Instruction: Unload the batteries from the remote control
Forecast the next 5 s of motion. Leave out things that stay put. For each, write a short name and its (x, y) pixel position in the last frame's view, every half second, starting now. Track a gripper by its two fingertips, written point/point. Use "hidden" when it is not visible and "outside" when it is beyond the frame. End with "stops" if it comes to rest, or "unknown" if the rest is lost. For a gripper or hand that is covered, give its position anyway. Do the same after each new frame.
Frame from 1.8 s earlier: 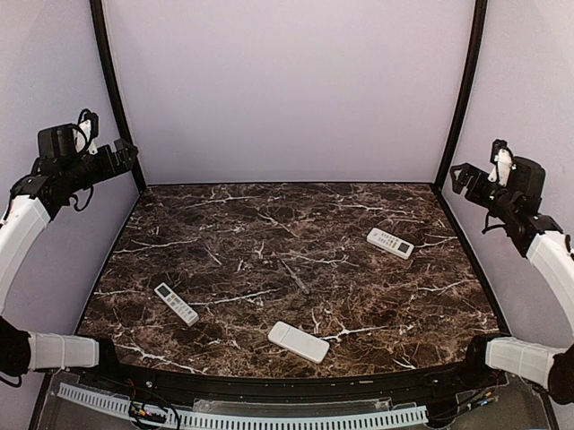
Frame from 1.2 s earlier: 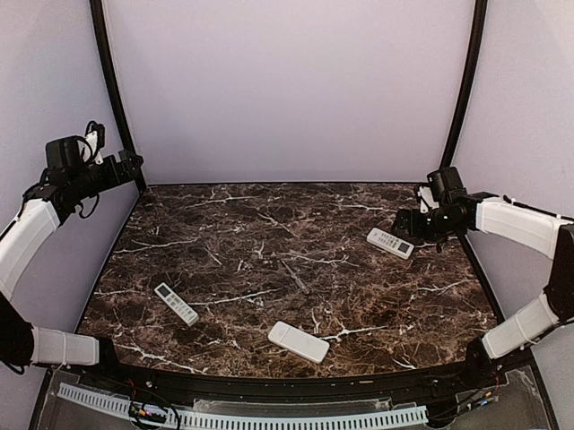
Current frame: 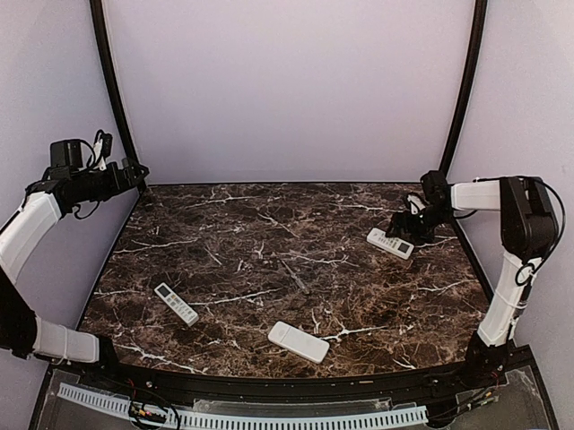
white remote control with display: (390, 243) (390, 243) (390, 243) (389, 244) (384, 249) (383, 250) (383, 250) (382, 249) (376, 248) (335, 276) (312, 300)
robot's left gripper: (126, 181)/(148, 170) (123, 175)/(144, 164) (128, 179)/(148, 167) (129, 182)/(149, 170) (149, 189)/(168, 178) (161, 197)/(178, 185) (161, 198)/(179, 186) (162, 195)/(181, 185) (190, 195)/(209, 196) (247, 238)/(257, 278) (267, 272)/(269, 302)
robot's right gripper: (386, 235)/(409, 239) (379, 237)/(404, 240) (379, 232)/(406, 234) (378, 241)/(403, 243) (372, 255)/(399, 254) (376, 256)/(407, 252) (377, 258)/(402, 256) (381, 258)/(396, 256) (371, 253)/(386, 251) (328, 280)/(340, 275) (318, 318)/(328, 311)

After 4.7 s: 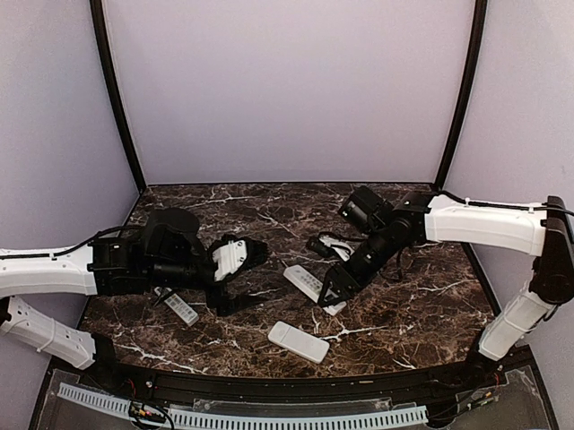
white remote control with display: (315, 289) (310, 307) (309, 317) (305, 319) (303, 322) (302, 326) (299, 313) (292, 279) (295, 279) (295, 274) (295, 256)
small white battery cover: hidden hidden hidden hidden hidden hidden hidden (266, 289) (272, 297) (272, 295) (272, 271)
robot's left gripper: (259, 257)/(266, 300) (272, 281)/(273, 305) (276, 287)/(277, 311) (278, 299)/(277, 317) (278, 300)/(277, 318) (278, 314)/(277, 322) (273, 311)/(273, 319) (272, 283)/(273, 291) (274, 292)/(273, 298) (273, 295)/(272, 299) (252, 224)/(259, 245)
robot's right gripper: (321, 304)/(332, 297) (316, 321)/(326, 314) (312, 332)/(322, 325) (310, 334)/(319, 326) (307, 334)/(316, 327) (308, 337)/(317, 330) (305, 309)/(320, 297) (315, 261)/(327, 244) (308, 263)/(310, 251) (298, 273)/(298, 270) (302, 251)/(305, 250)

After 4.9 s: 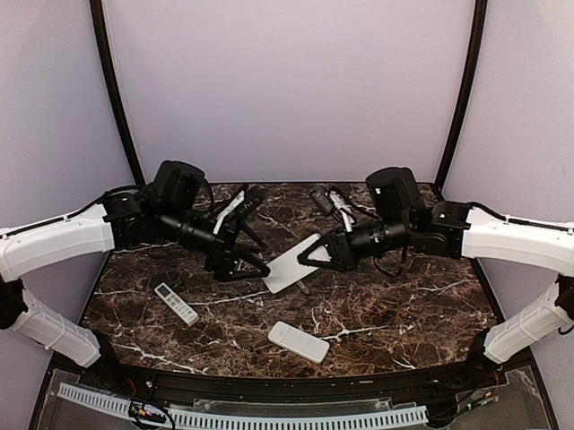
white remote control with display: (296, 263) (292, 224) (281, 227) (283, 220) (279, 216) (277, 219) (278, 219) (278, 218) (279, 217) stops
small white battery cover: (274, 280) (266, 230) (255, 233) (256, 226) (250, 223) (249, 227) (248, 227) (248, 226) (248, 224) stops
robot's left gripper: (265, 248)/(267, 271) (237, 215)/(250, 211) (249, 224)/(257, 220) (253, 228)/(260, 226) (248, 222)/(255, 221) (248, 221)/(253, 220) (251, 223)/(253, 222) (251, 221)/(253, 220) (251, 221)/(254, 220) (250, 225)/(253, 224) (248, 224)/(250, 223)
robot's right gripper: (300, 259)/(302, 257) (298, 222)/(301, 222) (289, 223)/(291, 224) (292, 217)/(293, 217) (288, 213)/(289, 213) (286, 216)/(287, 217) (286, 217)/(287, 217) (288, 215)/(289, 215) (289, 212)/(290, 213) stops

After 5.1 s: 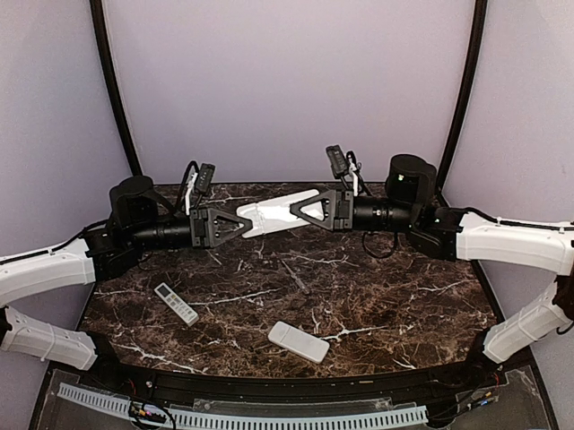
white remote control with display: (281, 213) (281, 214) (282, 215) (282, 216) (285, 219) (287, 222) (287, 222) (288, 222) (292, 221) (299, 221) (303, 233)
small white battery cover: (248, 220) (247, 222) (247, 224) (247, 225) (253, 228) (255, 231) (256, 231) (256, 231) (261, 230) (268, 231) (270, 231)
robot's left gripper: (248, 224)/(250, 223) (247, 225)/(248, 224) (247, 227)/(247, 226) (247, 228)/(247, 227) (248, 231)/(249, 229) (248, 231)/(249, 228) (251, 234)/(253, 232) (252, 233)/(252, 232) (245, 225)/(245, 224) (243, 225)/(243, 225) (225, 238)/(233, 235)
robot's right gripper: (292, 209)/(293, 210) (292, 210)/(293, 210) (293, 211)/(294, 211) (295, 212)/(296, 213) (295, 215)/(296, 216) (296, 218)/(297, 219) (296, 218)/(297, 219) (297, 218)/(298, 219) (305, 216)/(307, 217) (307, 215)/(309, 216) (317, 222)/(320, 222)

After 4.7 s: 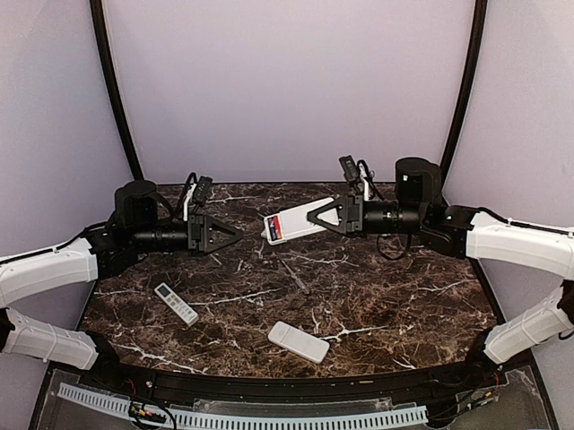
white remote control with display: (301, 221) (304, 239) (293, 259) (261, 285) (257, 293) (261, 299) (263, 300) (263, 300) (263, 300) (260, 297) (259, 295)
robot's left gripper: (240, 235)/(241, 234) (221, 237)/(230, 236) (218, 253)/(226, 254) (217, 271)/(227, 267) (219, 277)/(228, 272) (218, 284)/(230, 278) (222, 288)/(235, 282) (231, 295)/(244, 290) (235, 298)/(249, 293) (239, 304)/(253, 300) (244, 312)/(258, 308)
robot's right gripper: (309, 217)/(311, 218) (319, 228)/(322, 228) (296, 266)/(299, 266) (263, 280)/(266, 280) (259, 288)/(263, 288) (265, 282)/(276, 283) (278, 264)/(300, 263) (277, 291)/(299, 293) (273, 297)/(294, 299) (266, 293)/(286, 294) (256, 290)/(275, 290)

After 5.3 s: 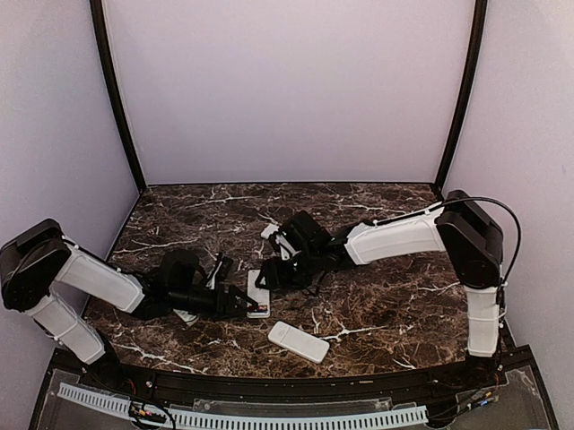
thin clear-handled screwdriver: hidden (295, 277) (295, 277) (295, 277) (297, 277) (288, 270) (270, 262) (255, 266) (250, 267) (248, 259) (241, 240)
robot's left gripper: (244, 310)/(257, 305) (194, 240)/(209, 233) (183, 212)/(199, 209) (181, 217)/(198, 214) (182, 223)/(198, 219) (209, 244)/(223, 242) (233, 252)/(243, 243) (236, 255)/(243, 245) (238, 253)/(241, 247) (237, 248)/(238, 247) (221, 220)/(221, 219)
robot's right gripper: (257, 285)/(276, 286) (300, 274)/(319, 272) (300, 291)/(317, 287) (299, 293)/(312, 289) (302, 292)/(305, 291) (298, 285)/(301, 284) (276, 285)/(279, 283) (262, 281)/(265, 278) (259, 283)/(262, 281) (254, 287)/(275, 272) (266, 245)/(288, 244)

